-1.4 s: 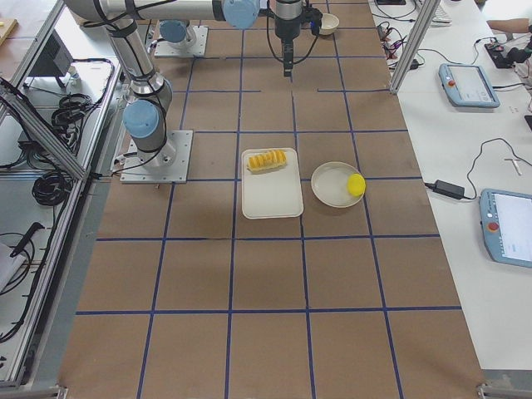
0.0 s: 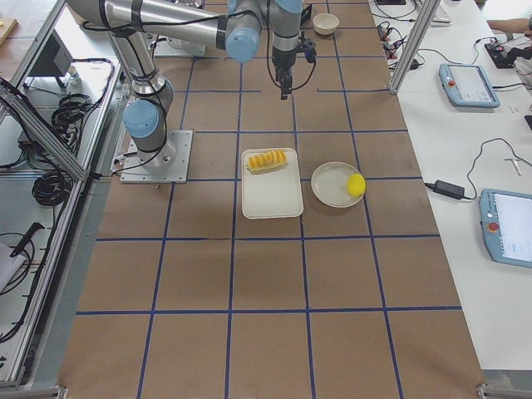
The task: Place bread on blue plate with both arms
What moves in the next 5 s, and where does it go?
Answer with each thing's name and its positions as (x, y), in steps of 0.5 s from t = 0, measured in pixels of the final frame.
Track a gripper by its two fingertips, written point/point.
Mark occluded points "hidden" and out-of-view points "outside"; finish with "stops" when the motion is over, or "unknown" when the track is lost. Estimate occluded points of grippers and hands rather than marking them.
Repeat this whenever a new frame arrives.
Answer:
yellow ridged bread: (267, 160) (267, 160) (267, 160) (267, 160) (267, 160) (267, 160) (267, 160) (268, 160) (271, 158) (275, 148) (280, 122)
left gripper: (284, 100)/(284, 94) (283, 120)/(281, 113) (281, 139)/(279, 132) (281, 155)/(277, 147) (281, 160)/(277, 153) (280, 163)/(277, 155) (280, 166)/(276, 157) (280, 165)/(277, 157) (281, 161)/(279, 154) (284, 150)/(282, 144) (289, 124)/(288, 118)

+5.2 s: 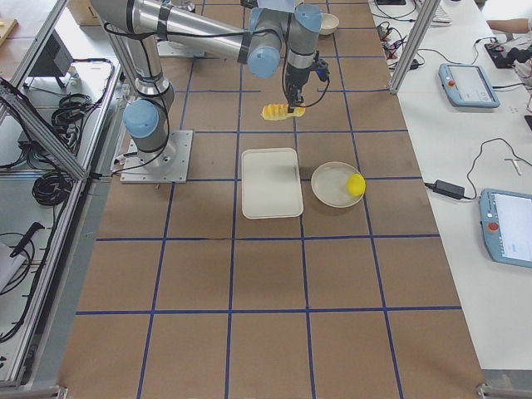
yellow ridged bread: (283, 111) (278, 95) (276, 82) (278, 82) (277, 80) (275, 78) (275, 77) (276, 77) (277, 77) (279, 80) (281, 82)
blue plate: hidden hidden (292, 58) (278, 63) (277, 69) (279, 76) (280, 79) stops
left gripper: (292, 113)/(291, 107) (287, 96)/(287, 90) (284, 84)/(284, 78) (286, 82)/(286, 77) (285, 81)/(284, 76) (283, 78)/(282, 73) (282, 77)/(281, 72) (283, 77)/(282, 72) (284, 77)/(282, 72) (286, 79)/(284, 73) (289, 79)/(286, 73)
right gripper: outside outside (292, 46)/(292, 43) (279, 52)/(279, 49) (278, 58)/(278, 57) (279, 64)/(279, 66) (280, 67)/(280, 71) (279, 66)/(279, 70) (278, 65)/(278, 70) (278, 60)/(278, 65) (278, 57)/(278, 62)

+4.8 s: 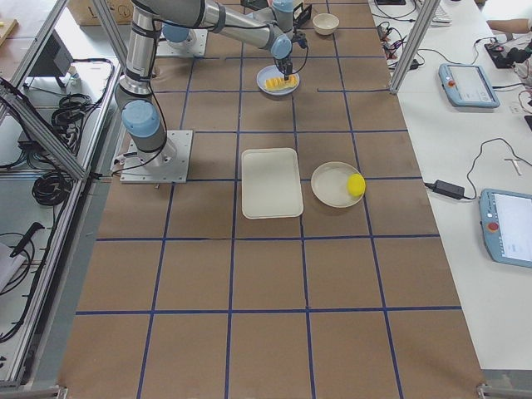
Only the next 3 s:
left gripper: (288, 80)/(284, 74) (290, 78)/(287, 72) (292, 76)/(291, 71) (294, 75)/(294, 69) (296, 73)/(296, 68) (299, 72)/(298, 67) (300, 71)/(299, 66)

